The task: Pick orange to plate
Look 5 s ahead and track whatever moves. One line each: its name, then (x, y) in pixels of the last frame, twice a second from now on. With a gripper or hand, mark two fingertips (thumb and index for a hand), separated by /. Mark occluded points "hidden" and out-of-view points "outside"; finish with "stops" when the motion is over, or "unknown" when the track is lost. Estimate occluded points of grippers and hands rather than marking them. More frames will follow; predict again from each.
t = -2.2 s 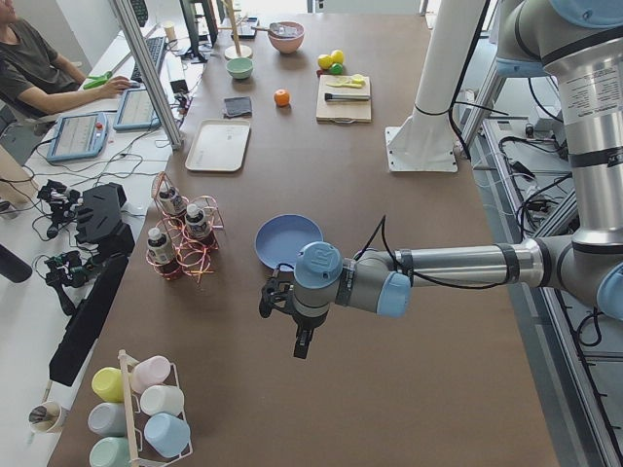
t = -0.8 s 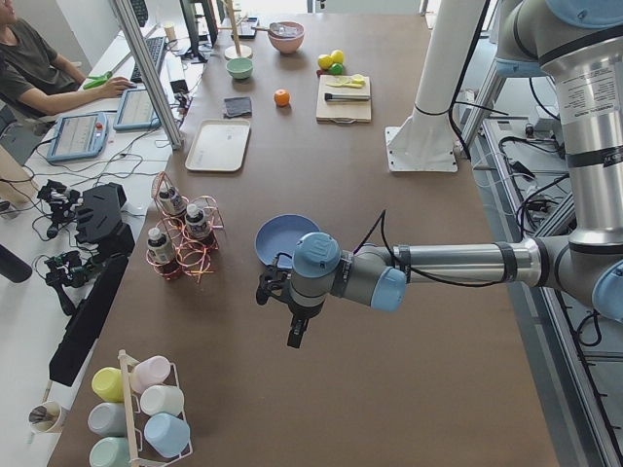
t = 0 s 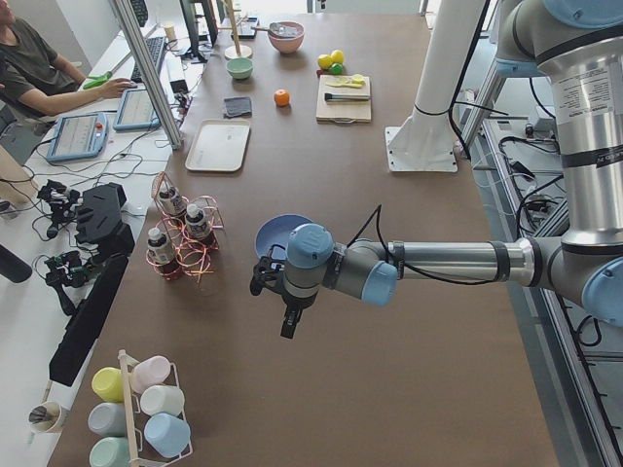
blue plate: (289, 242) (289, 242) (289, 242) (289, 241) (289, 238) (289, 234) (294, 214) (306, 173) (317, 139) (323, 139) (329, 138)
robot's left gripper: (289, 331)/(299, 299) (274, 292)/(283, 265) (275, 272)/(283, 249) (276, 275)/(284, 253) (279, 276)/(285, 259) (282, 270)/(283, 267) (277, 241)/(277, 239) (290, 180)/(290, 179) (324, 157)/(324, 156) (332, 159)/(332, 158) (334, 159)/(334, 158)
robot's right gripper: (324, 8)/(320, 0) (323, 9)/(320, 2) (324, 10)/(320, 3) (324, 10)/(321, 4) (323, 10)/(320, 4) (322, 10)/(318, 3) (312, 11)/(309, 4) (296, 21)/(293, 15) (289, 47)/(287, 41) (284, 77)/(283, 69) (284, 92)/(283, 82)

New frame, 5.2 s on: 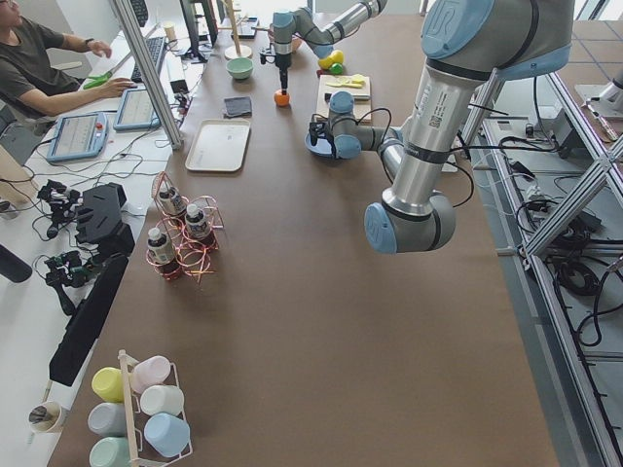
orange: (281, 97) (281, 97) (281, 97) hidden hidden hidden (338, 133) (337, 135) stops
hand on the left: (101, 55)/(109, 56) (143, 48)/(153, 46) (129, 56)/(137, 50) (125, 59)/(131, 52) stops
robot's left gripper: (334, 159)/(334, 158) (334, 164)/(333, 150) (333, 165)/(331, 148) (323, 165)/(322, 147) (306, 183)/(307, 163) (301, 190)/(303, 170) (301, 190)/(303, 170) (301, 191)/(303, 171) (301, 190)/(302, 170) (291, 193)/(293, 173) (273, 223)/(281, 201)
robot's right gripper: (285, 94)/(283, 85) (284, 101)/(283, 90) (285, 102)/(284, 93) (294, 99)/(294, 91) (328, 120)/(328, 111) (340, 137)/(341, 128) (341, 140)/(342, 131) (340, 143)/(341, 133) (338, 144)/(339, 132) (325, 119)/(327, 109) (308, 73)/(309, 64)

